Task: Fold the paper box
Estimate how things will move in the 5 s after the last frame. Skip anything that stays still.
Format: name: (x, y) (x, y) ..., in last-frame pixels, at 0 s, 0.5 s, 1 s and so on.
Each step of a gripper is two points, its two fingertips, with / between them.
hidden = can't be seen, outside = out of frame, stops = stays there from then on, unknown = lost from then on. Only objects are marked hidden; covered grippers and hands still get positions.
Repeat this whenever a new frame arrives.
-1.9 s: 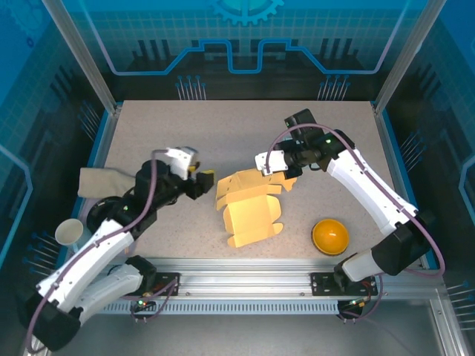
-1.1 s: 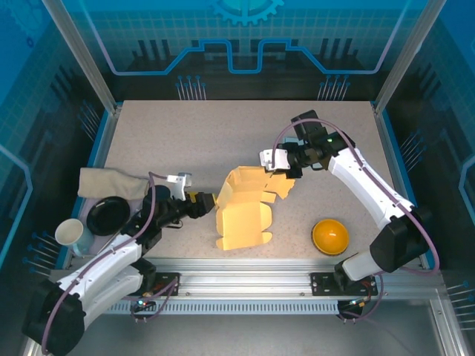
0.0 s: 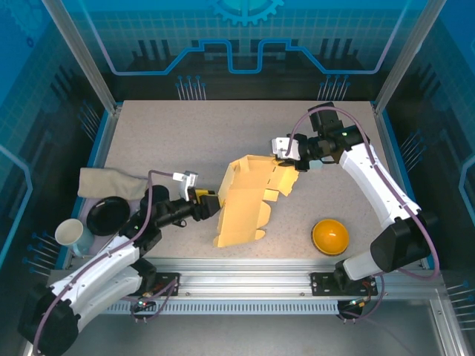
yellow paper box: (249, 195) (245, 193) (243, 194) (247, 198) (250, 201) (252, 210) (254, 207) (253, 203) (252, 202) (255, 201) (257, 201)
robot's left gripper: (214, 193)/(224, 198) (218, 195)/(226, 199) (222, 193)/(225, 194) (212, 191)/(222, 195) (199, 196)/(211, 200) (197, 189)/(210, 192) (205, 194)/(214, 196) (205, 197)/(214, 200) (199, 196)/(208, 198) (197, 203)/(206, 205) (211, 195)/(220, 197)
robot's right gripper: (275, 160)/(275, 160) (274, 160)/(274, 160) (273, 161)/(273, 161) (273, 160)/(273, 160) (266, 165)/(266, 165) (262, 172)/(262, 172) stops

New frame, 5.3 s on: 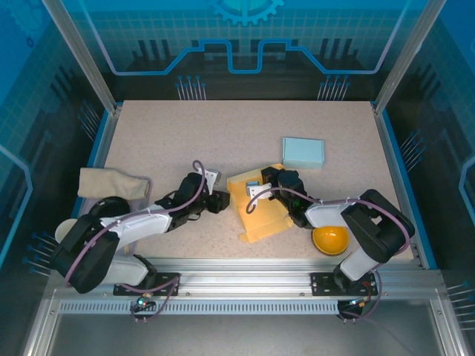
robot's left gripper: (218, 194)/(228, 196) (222, 191)/(235, 195) (226, 191)/(240, 198) (222, 196)/(238, 204) (224, 190)/(240, 196) (224, 188)/(239, 193) (222, 185)/(234, 188) (219, 182)/(229, 184) (216, 182)/(229, 183) (216, 183)/(234, 186) (220, 187)/(238, 191)

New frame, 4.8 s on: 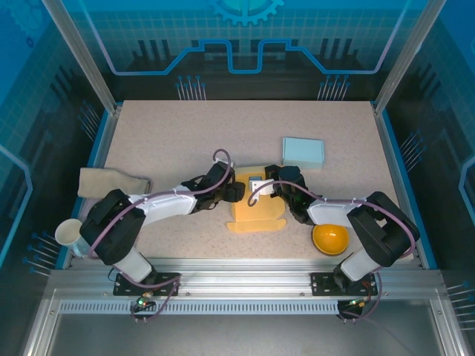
yellow paper box: (257, 197) (256, 198) (254, 199) (253, 199) (250, 198) (249, 196) (249, 195) (250, 193) (250, 191) stops
robot's left gripper: (221, 184)/(239, 188) (209, 175)/(225, 173) (221, 190)/(237, 193) (219, 189)/(230, 193) (224, 185)/(226, 186) (225, 182)/(226, 182) (227, 179)/(228, 180) stops
robot's right gripper: (267, 168)/(267, 168) (265, 169)/(265, 169) (263, 170)/(263, 170) (262, 170)/(262, 170) (260, 170)/(260, 170) (263, 179)/(262, 172) (264, 187)/(264, 176) (273, 152)/(282, 145) (272, 162)/(284, 162) (263, 169)/(275, 170) (262, 169)/(270, 170)

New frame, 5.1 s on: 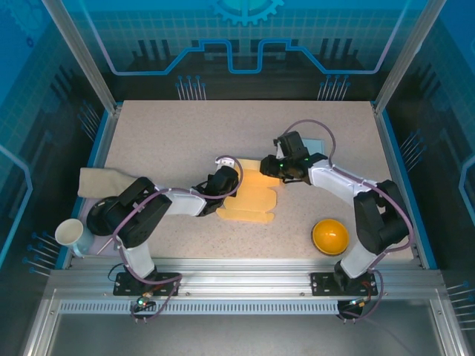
robot's right gripper: (263, 168)/(268, 170) (266, 171)/(276, 174) (275, 176)/(282, 179) (277, 171)/(284, 174) (272, 173)/(277, 176) (260, 176)/(265, 178) (264, 171)/(272, 173) (288, 160)/(297, 156) (289, 166)/(294, 157) (277, 171)/(280, 162) (269, 168)/(273, 159)

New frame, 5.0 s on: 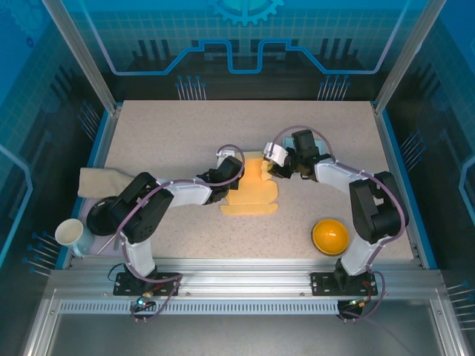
yellow paper box: (249, 182) (251, 180) (253, 179) (256, 179) (257, 180) (257, 181) (257, 180) (259, 178) (263, 174) (258, 176) (249, 184)
robot's left gripper: (226, 173)/(227, 173) (227, 173)/(227, 173) (228, 172)/(228, 173) (231, 172)/(232, 172) (233, 173)/(234, 173) (232, 173)/(233, 173) (232, 173)/(233, 173) (233, 172)/(234, 172) stops
robot's right gripper: (269, 168)/(273, 158) (265, 164)/(271, 156) (267, 159)/(273, 152) (274, 157)/(280, 152) (275, 160)/(284, 156) (272, 172)/(284, 168) (272, 167)/(284, 164) (274, 168)/(282, 167) (281, 165)/(284, 164) (270, 171)/(280, 170) (271, 167)/(286, 166)

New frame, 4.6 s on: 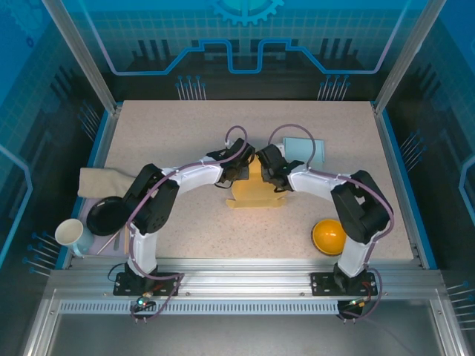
yellow paper box: (258, 177) (248, 185) (238, 194) (229, 203) (230, 214) (232, 214) (233, 214) (235, 214) (235, 214) (235, 214) (231, 213)
robot's left gripper: (236, 172)/(237, 172) (236, 172)/(237, 172) (229, 179)/(229, 179) (224, 179)/(224, 179) (229, 194)/(229, 195) (231, 189)/(231, 199) (234, 182)/(234, 195) (235, 154)/(243, 169) (191, 181)/(212, 184) (215, 191)/(223, 191) (221, 187)/(221, 187)
robot's right gripper: (269, 171)/(280, 170) (273, 166)/(288, 165) (293, 161)/(309, 159) (301, 162)/(318, 159) (297, 176)/(312, 173) (296, 180)/(311, 177) (297, 178)/(313, 175) (300, 176)/(316, 173) (295, 175)/(312, 169) (292, 177)/(308, 170) (282, 177)/(297, 168)

